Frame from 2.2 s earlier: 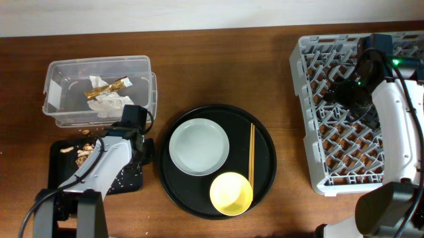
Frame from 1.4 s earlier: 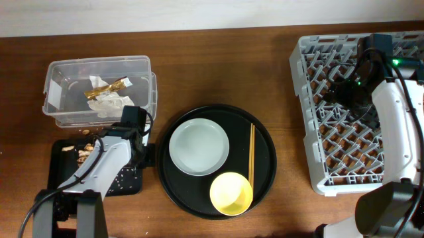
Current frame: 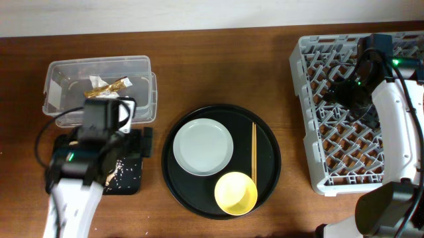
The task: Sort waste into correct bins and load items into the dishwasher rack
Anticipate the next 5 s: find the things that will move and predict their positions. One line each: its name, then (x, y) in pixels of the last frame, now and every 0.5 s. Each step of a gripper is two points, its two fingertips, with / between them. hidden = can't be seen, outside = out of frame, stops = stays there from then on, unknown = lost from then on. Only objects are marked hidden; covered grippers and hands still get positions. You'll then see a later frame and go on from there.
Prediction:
round black tray: (221, 161) (221, 161) (221, 161) (221, 161) (221, 161) (221, 161) (221, 162) (219, 164) (217, 168) stops
pale grey plate: (203, 147) (203, 147) (203, 147) (203, 147) (203, 147) (203, 147) (202, 148) (200, 151) (198, 156) stops
wooden chopstick: (255, 157) (255, 157) (255, 157) (255, 157) (255, 157) (256, 157) (260, 159) (281, 142) (313, 114) (348, 89) (337, 90)
robot's left gripper: (111, 134)/(148, 136) (47, 140)/(87, 122) (42, 147)/(79, 124) stops
robot's right gripper: (332, 102)/(364, 121) (332, 102)/(364, 121) (302, 105)/(331, 123) (266, 129)/(286, 130) (256, 143)/(272, 142) (255, 147)/(272, 145) (259, 148)/(270, 148) (260, 150)/(260, 150) (289, 105)/(290, 105) (353, 67)/(353, 67) (327, 74)/(329, 74)

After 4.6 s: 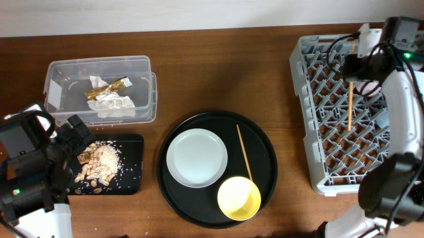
wooden chopstick: (351, 86) (334, 91) (323, 91) hidden hidden hidden hidden hidden hidden hidden hidden
wooden chopstick: (246, 157) (246, 157) (246, 157) (246, 157) (246, 157) (246, 157) (246, 157) (248, 158) (251, 158) (289, 124) (335, 82)
robot's right gripper: (347, 69)/(347, 68) (326, 74)/(328, 74) (317, 74)/(319, 74) (315, 80)/(319, 80) (310, 81)/(322, 83) (254, 114)/(267, 111) (240, 146)/(250, 143) (240, 145)/(246, 144) (244, 146)/(244, 146) (310, 79)/(311, 79) (333, 66)/(333, 66)

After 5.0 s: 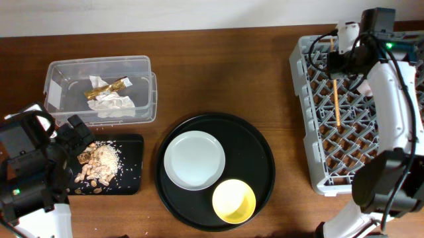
wooden chopstick: (335, 82) (325, 94) (316, 104) (316, 104) hidden (316, 104) stops
robot's right gripper: (333, 66)/(333, 66) (313, 78)/(329, 76) (260, 103)/(272, 102) (218, 136)/(232, 128) (227, 150)/(258, 135) (222, 166)/(256, 149) (198, 183)/(231, 165) (210, 184)/(245, 171) (208, 201)/(235, 193) (209, 205)/(227, 202) (210, 205)/(223, 203)

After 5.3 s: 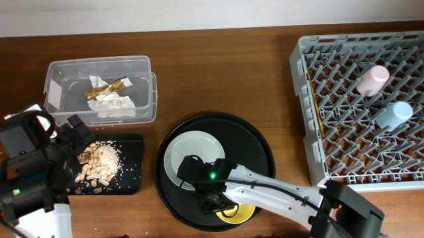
yellow bowl: (234, 201) (235, 201) (241, 192) (284, 136) (390, 88) hidden (421, 66) (420, 86) (418, 94) (417, 95) (417, 99)
robot's right gripper: (209, 207)/(220, 205) (212, 209)/(215, 208) (222, 202)/(222, 202) (259, 121)/(259, 121) (410, 68)/(410, 68) outside outside outside outside outside outside

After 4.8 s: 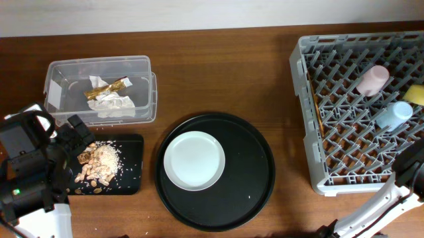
pale grey plate: (194, 161) (194, 161) (194, 161) (194, 161) (194, 161) (194, 161) (194, 161) (210, 139) (297, 74) (337, 43) (329, 52)
robot's right gripper: outside outside (403, 38)/(410, 59) (234, 115)/(258, 107) (190, 158)/(217, 143) (216, 136)/(234, 131) (221, 158)/(233, 154) (234, 147)/(234, 147) (340, 63)/(340, 63) (370, 55)/(371, 55) (353, 60)/(353, 60)

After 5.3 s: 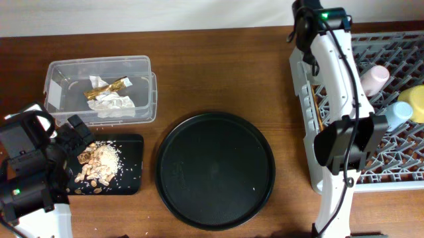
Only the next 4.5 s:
robot's right gripper: (336, 60)/(337, 61) (327, 61)/(372, 73) (311, 130)/(355, 139) (293, 145)/(332, 152) (285, 138)/(322, 145) (282, 145)/(314, 150) (283, 148)/(312, 150) (294, 143)/(322, 144) (296, 143)/(328, 143) (297, 143)/(329, 143)

